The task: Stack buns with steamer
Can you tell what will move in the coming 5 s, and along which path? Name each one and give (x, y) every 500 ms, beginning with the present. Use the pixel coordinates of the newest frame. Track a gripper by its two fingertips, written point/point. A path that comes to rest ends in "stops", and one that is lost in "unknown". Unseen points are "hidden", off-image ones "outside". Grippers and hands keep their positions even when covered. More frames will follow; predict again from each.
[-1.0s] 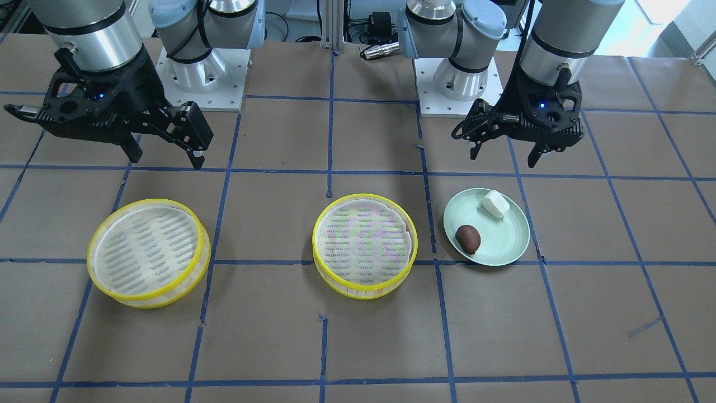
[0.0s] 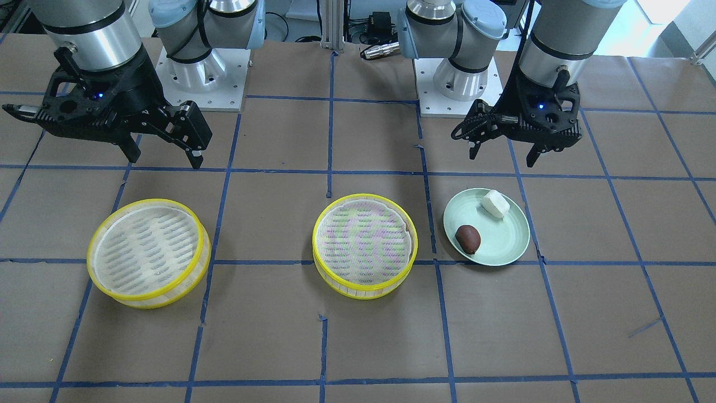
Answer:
yellow-rimmed steamer tray: (149, 253) (149, 253) (149, 253) (149, 253) (149, 253) (149, 253) (149, 253) (148, 252) (146, 250) (144, 247) (194, 242)
white bun: (494, 204) (494, 204) (494, 204) (494, 204) (494, 204) (495, 205) (499, 211) (489, 219) (438, 235) (387, 251) (370, 259)
robot's left gripper: (523, 164)/(472, 158) (511, 169)/(463, 164) (511, 184)/(468, 182) (527, 197)/(489, 196) (524, 207)/(490, 206) (506, 206)/(492, 206) (508, 213)/(506, 213) (493, 214)/(490, 213) (418, 222)/(416, 222) (385, 245)/(380, 245) (401, 243)/(366, 244)
robot's right gripper: (198, 165)/(141, 159) (199, 165)/(142, 160) (188, 166)/(132, 161) (116, 168)/(57, 166) (83, 169)/(24, 171) (101, 228)/(49, 230) (118, 251)/(74, 253) (116, 251)/(77, 254) (103, 253)/(93, 254) (89, 251)/(85, 251) (113, 242)/(109, 242)

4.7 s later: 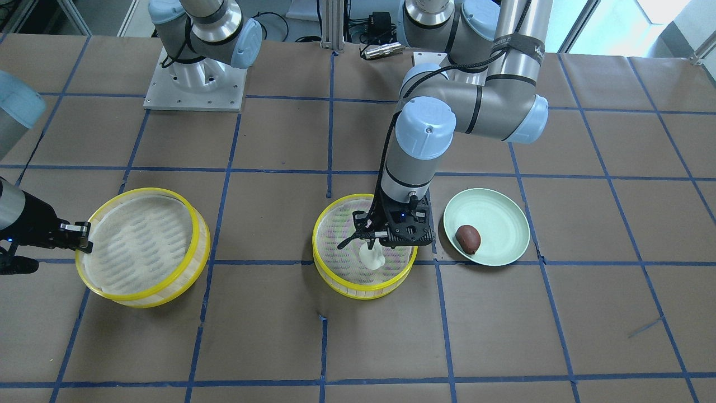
yellow-rimmed steamer tray: (143, 246) (216, 240) (284, 233) (342, 227) (365, 227) (366, 231) stops
brown bun: (468, 237) hidden hidden (468, 237) (469, 238) (470, 240) (473, 242) (482, 239) (489, 222) (441, 226) (394, 229)
robot's left gripper: (389, 245)/(374, 246) (409, 244)/(371, 245) (479, 252)/(438, 247) (507, 241)/(469, 237) (500, 240)/(468, 237) (492, 240)/(470, 238) (482, 239)/(476, 239) (486, 237)/(485, 237) (500, 216)/(499, 216) (466, 206)/(465, 206) (394, 210)/(393, 210)
robot's right gripper: (91, 248)/(87, 248) (135, 238)/(131, 238) (239, 222)/(235, 221) (301, 212)/(297, 211) (316, 217)/(312, 216) (315, 222)/(311, 222) (315, 223)/(311, 222) (315, 222)/(311, 221) (320, 221)/(306, 219) (310, 205)/(263, 198) (233, 158)/(178, 156)

